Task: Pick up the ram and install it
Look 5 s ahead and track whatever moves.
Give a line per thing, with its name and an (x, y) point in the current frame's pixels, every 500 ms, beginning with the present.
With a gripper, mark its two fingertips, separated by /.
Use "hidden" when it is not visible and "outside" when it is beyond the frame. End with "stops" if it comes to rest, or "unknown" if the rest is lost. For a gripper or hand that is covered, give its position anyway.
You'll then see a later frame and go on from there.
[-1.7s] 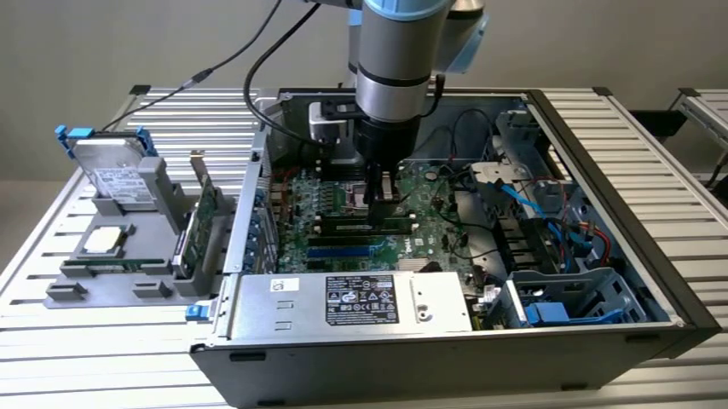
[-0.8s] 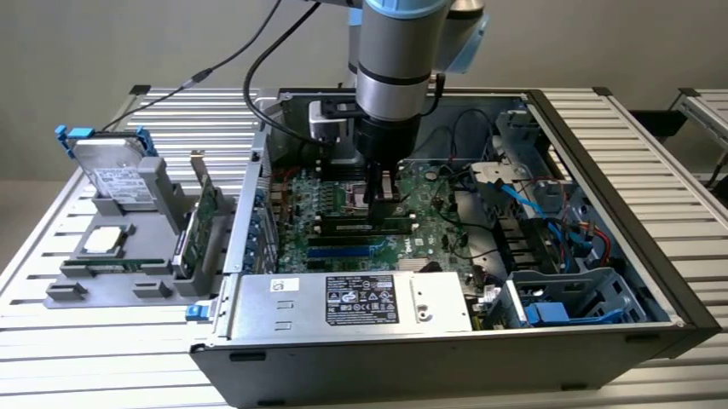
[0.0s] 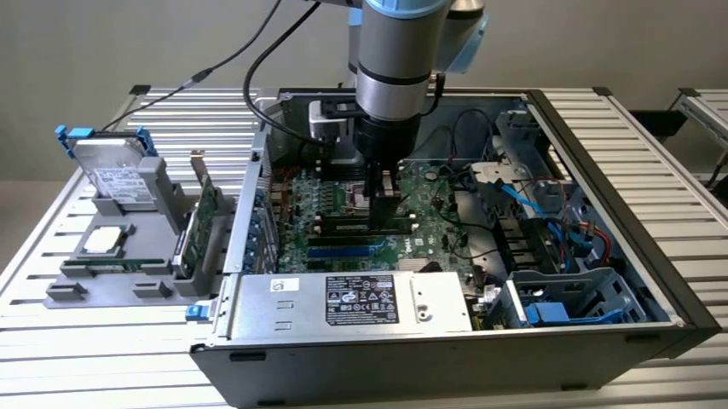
gripper: (371, 198)/(375, 224) (371, 197)/(375, 225) (371, 203)/(374, 220) (372, 210)/(373, 214) (373, 212)/(373, 212) (382, 212)/(382, 212) (393, 211)/(393, 211) stops

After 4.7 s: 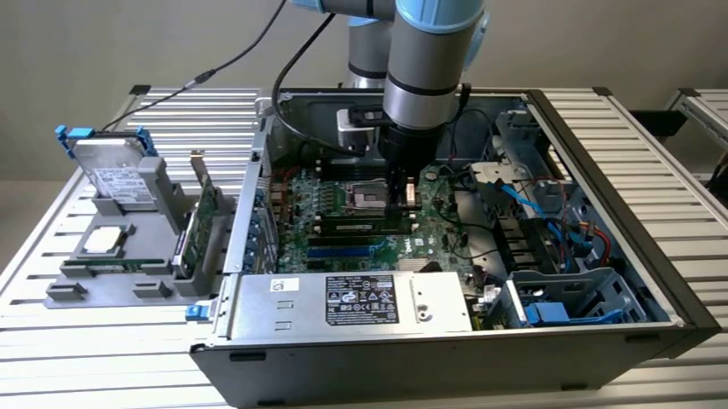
gripper: (392, 216)/(392, 216) (392, 218)/(392, 218) (392, 219)/(392, 219) (392, 220)/(392, 220) (392, 220)/(392, 220) (392, 217)/(392, 217) (389, 216)/(389, 216) (381, 216)/(381, 216) (373, 216)/(373, 216) (368, 216)/(368, 216) (362, 216)/(362, 216)

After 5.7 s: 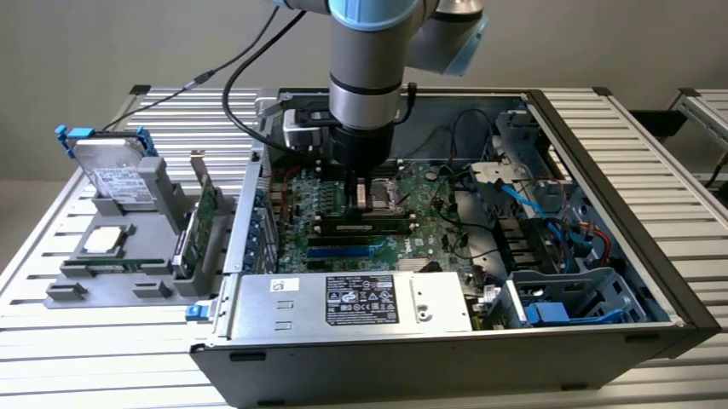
gripper: (352, 217)/(352, 218) (352, 219)/(352, 219) (352, 220)/(352, 220) (352, 221)/(352, 221) (352, 221)/(352, 222) (352, 222)/(352, 222) (352, 222)/(352, 222) (352, 220)/(352, 220) (355, 217)/(355, 217) (361, 215)/(361, 215) (367, 214)/(367, 214)

